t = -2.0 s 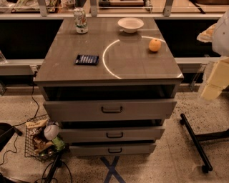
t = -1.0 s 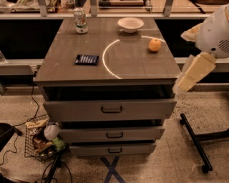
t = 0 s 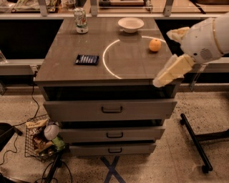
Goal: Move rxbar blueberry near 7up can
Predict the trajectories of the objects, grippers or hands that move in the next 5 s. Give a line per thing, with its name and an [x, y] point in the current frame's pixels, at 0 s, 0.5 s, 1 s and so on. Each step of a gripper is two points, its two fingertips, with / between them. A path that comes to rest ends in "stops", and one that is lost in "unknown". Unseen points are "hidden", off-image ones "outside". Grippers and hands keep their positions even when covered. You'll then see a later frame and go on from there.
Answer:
robot gripper: [155, 84]/[168, 34] [138, 66]/[153, 21] [122, 53]/[139, 11] [111, 52]/[127, 12] [93, 56]/[107, 21] [92, 60]/[105, 26] [92, 65]/[103, 34] [89, 68]/[98, 40] [86, 72]/[94, 45] [84, 73]/[89, 50] [82, 71]/[85, 54]

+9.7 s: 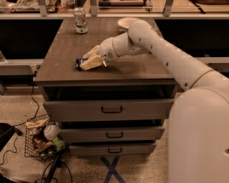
dark blue RXBAR: [86, 64] [86, 64] [86, 64] [86, 61] [86, 53] [86, 44] [87, 36] [88, 30] [90, 30] [92, 28] [94, 22]
robot gripper: [81, 67]/[83, 58] [81, 67]/[83, 58] [81, 67]/[83, 58] [81, 64]/[83, 55] [82, 56]/[83, 46] [81, 48]/[84, 38] [81, 39]/[85, 31] [82, 32]/[86, 25] [84, 32]/[88, 25] [86, 30]/[90, 24] [89, 24]/[93, 18]

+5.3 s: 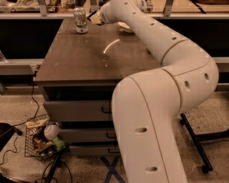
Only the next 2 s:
dark blue RXBAR: [96, 18] [98, 20] [97, 21] [96, 23] [94, 25]
robot gripper: [91, 19]/[95, 15] [92, 20]/[96, 16] [92, 22]/[96, 18] [90, 24]/[94, 19] [88, 26]/[93, 21]

